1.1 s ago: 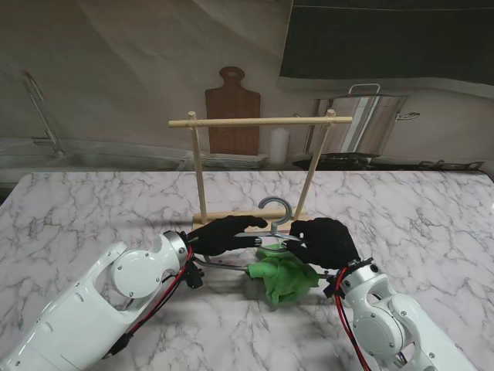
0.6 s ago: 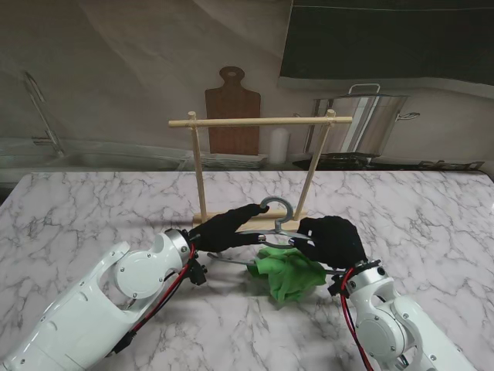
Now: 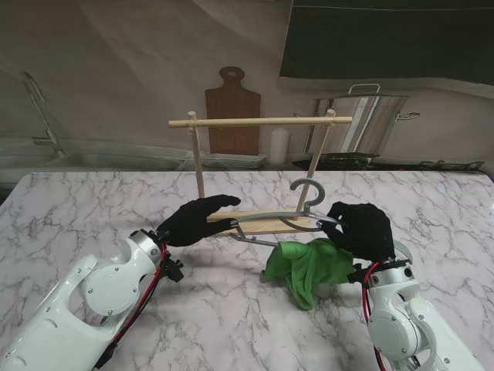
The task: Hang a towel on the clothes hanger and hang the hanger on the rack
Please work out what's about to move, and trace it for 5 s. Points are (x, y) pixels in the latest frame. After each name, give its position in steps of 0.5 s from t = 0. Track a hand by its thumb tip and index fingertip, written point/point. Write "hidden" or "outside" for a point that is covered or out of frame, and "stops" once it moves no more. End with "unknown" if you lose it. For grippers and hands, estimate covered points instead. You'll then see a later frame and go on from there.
gray clothes hanger: (311, 223) (323, 202) (320, 178) (306, 159) (288, 157) (284, 158) (281, 160) (283, 160) (282, 162) (281, 165) (284, 169)
green towel: (310, 268) (319, 250) (317, 226) (302, 209) (286, 207) (282, 206) (277, 202) (281, 202) (278, 201) stops
left hand: (237, 223)/(240, 201) (202, 222)/(201, 213) (187, 226)/(183, 219) (183, 228)/(179, 221) (182, 228)/(178, 222) (183, 229)/(179, 222) (184, 228)/(180, 220) (184, 224)/(181, 213) (188, 222)/(186, 213) (189, 221)/(188, 213) (193, 221)/(193, 213)
right hand: (317, 223)/(327, 217) (332, 205)/(342, 200) (329, 181)/(340, 176) (313, 161)/(325, 157) (295, 158)/(307, 154) (288, 162)/(301, 156) (287, 166)/(304, 154) (315, 163)/(332, 142) (312, 181)/(325, 151) (255, 213)/(259, 180) (242, 229)/(245, 207)

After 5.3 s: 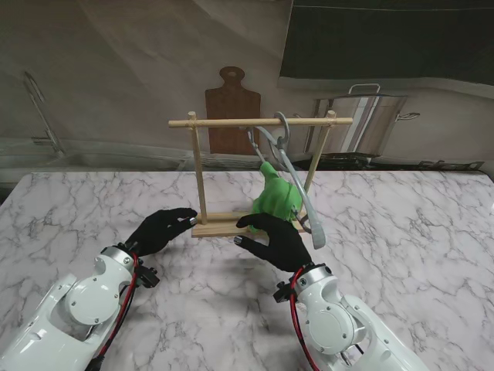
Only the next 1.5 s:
right hand: (235, 240)/(236, 225) (270, 235)/(270, 223) (286, 228)/(284, 217) (286, 226)/(285, 216)

